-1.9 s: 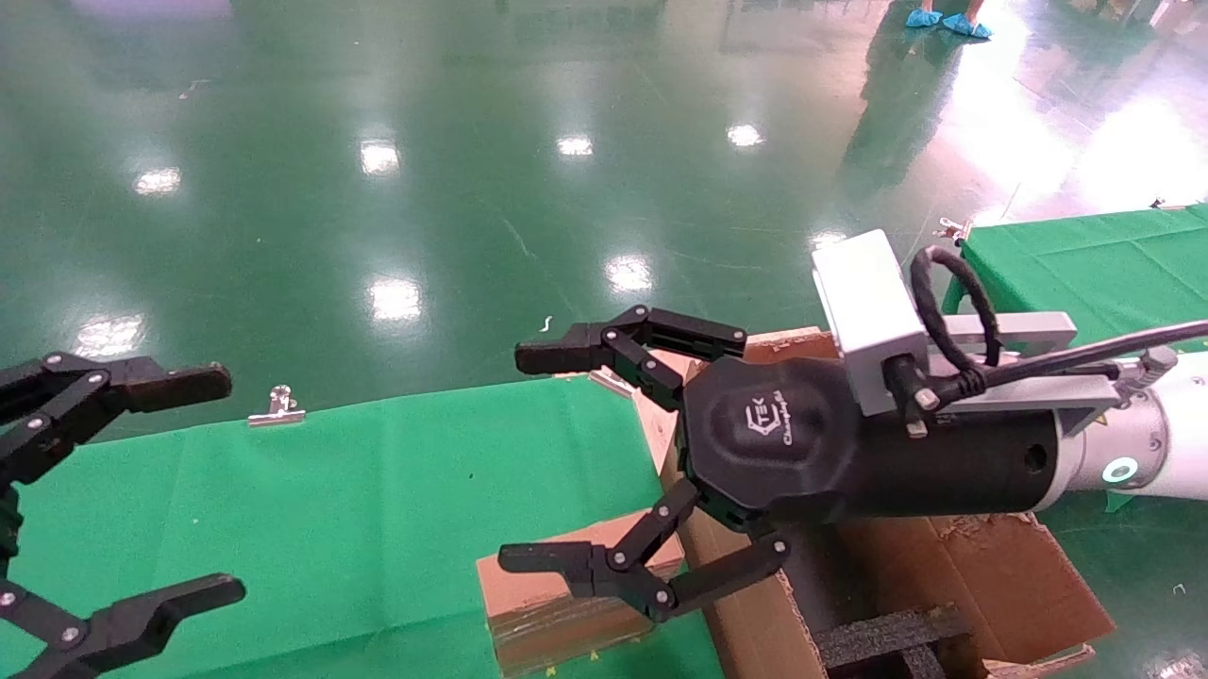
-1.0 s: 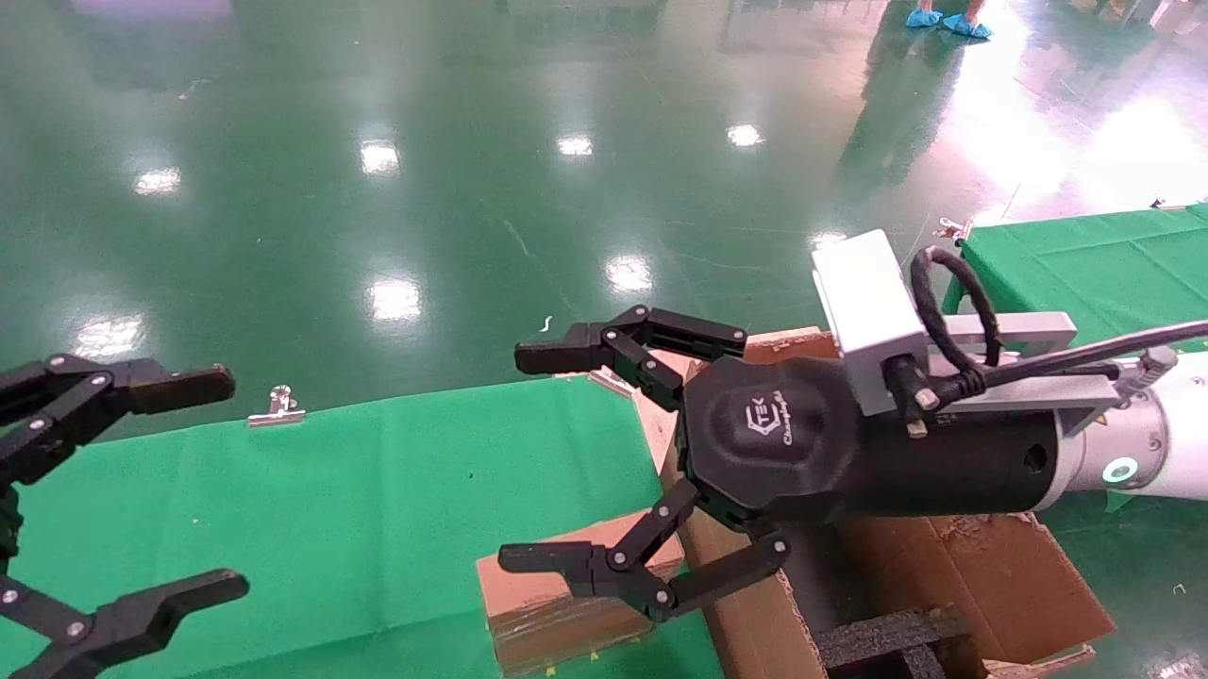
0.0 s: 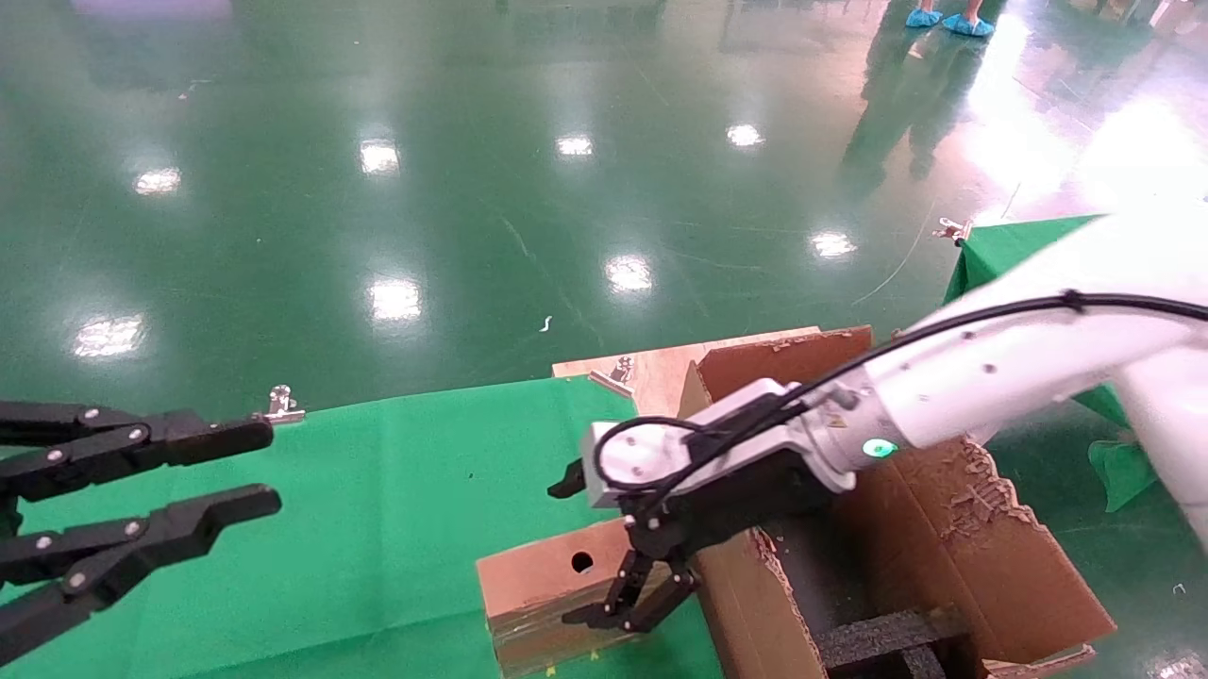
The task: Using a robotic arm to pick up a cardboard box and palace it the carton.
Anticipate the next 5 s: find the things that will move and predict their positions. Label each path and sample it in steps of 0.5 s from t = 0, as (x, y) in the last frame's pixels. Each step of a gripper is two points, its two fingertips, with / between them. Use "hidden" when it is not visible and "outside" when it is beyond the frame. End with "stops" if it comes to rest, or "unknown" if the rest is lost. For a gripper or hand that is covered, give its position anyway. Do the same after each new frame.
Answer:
small cardboard box: (579, 594) (579, 594) (579, 594) (582, 553) (589, 450) (596, 347) (628, 285) (811, 333) (917, 407) (941, 432) (953, 444)
robot's left gripper: (177, 516)/(170, 442) (181, 487)/(179, 466) (181, 491)/(178, 462) (173, 528)/(163, 433) (151, 570)/(138, 408) (140, 585)/(127, 401) stops
robot's right gripper: (566, 602)/(552, 503) (598, 597)/(569, 510) (604, 600)/(573, 516) (596, 593)/(572, 527) (580, 563)/(569, 531) (583, 398)/(578, 379) (649, 287)/(646, 268) (829, 321)/(827, 305) (942, 401)/(942, 385) (933, 407)/(936, 395) (941, 413)/(950, 407)

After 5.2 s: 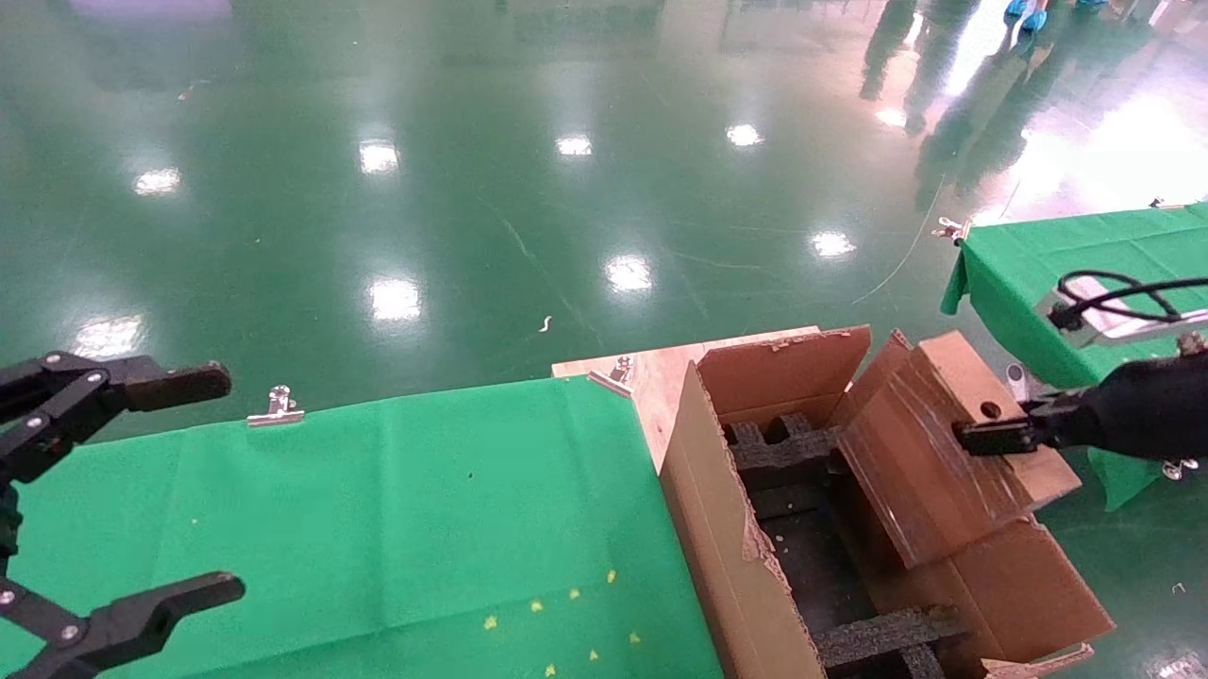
small cardboard box: (957, 449) (958, 479) (943, 493) (921, 501) (907, 510) (898, 520) (895, 524) (895, 526) (889, 531) (881, 539) (874, 545)
robot's right gripper: (953, 426)/(963, 421) (960, 461)/(970, 457) (939, 472)/(950, 468) (917, 480)/(927, 477) (896, 495)/(905, 491) (888, 512)/(897, 508) (883, 517)/(892, 513) (881, 513)/(899, 505) (880, 483)/(918, 467) (824, 379)/(869, 344) (736, 351)/(772, 294)

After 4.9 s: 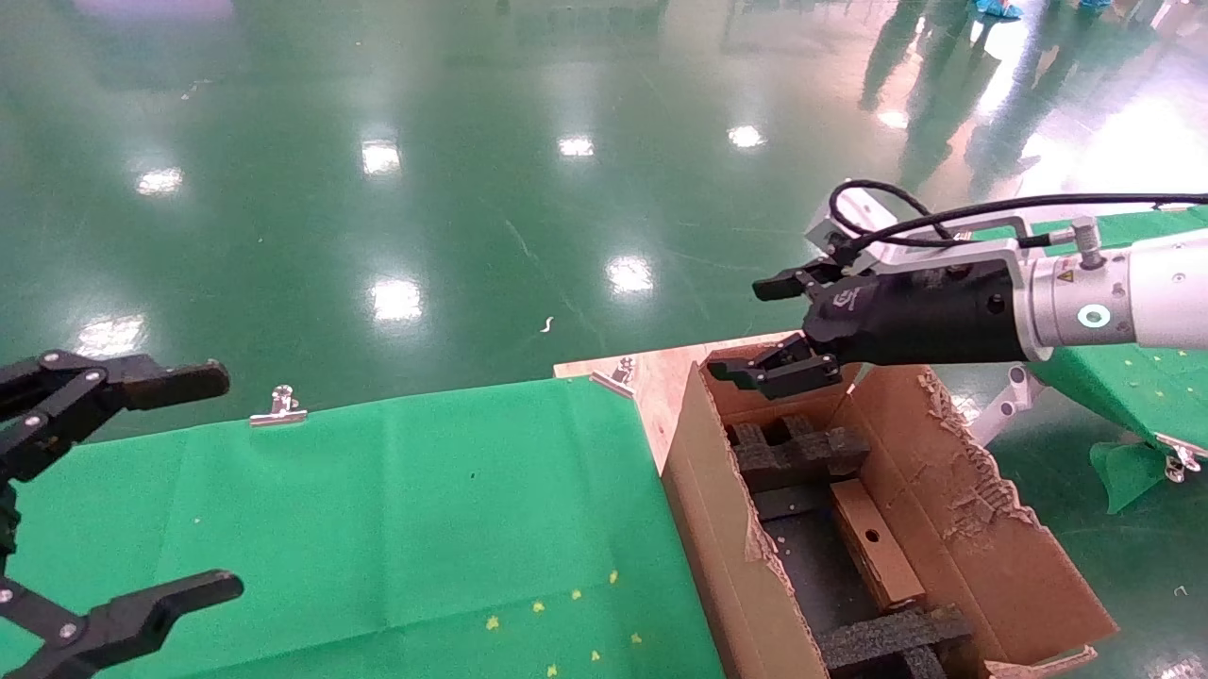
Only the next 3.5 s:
robot's right gripper: (744, 350)/(781, 294) (714, 358)/(749, 299) (627, 386)/(656, 316) (556, 422)/(579, 332) (520, 469)/(535, 347) (529, 523)/(535, 366) stops

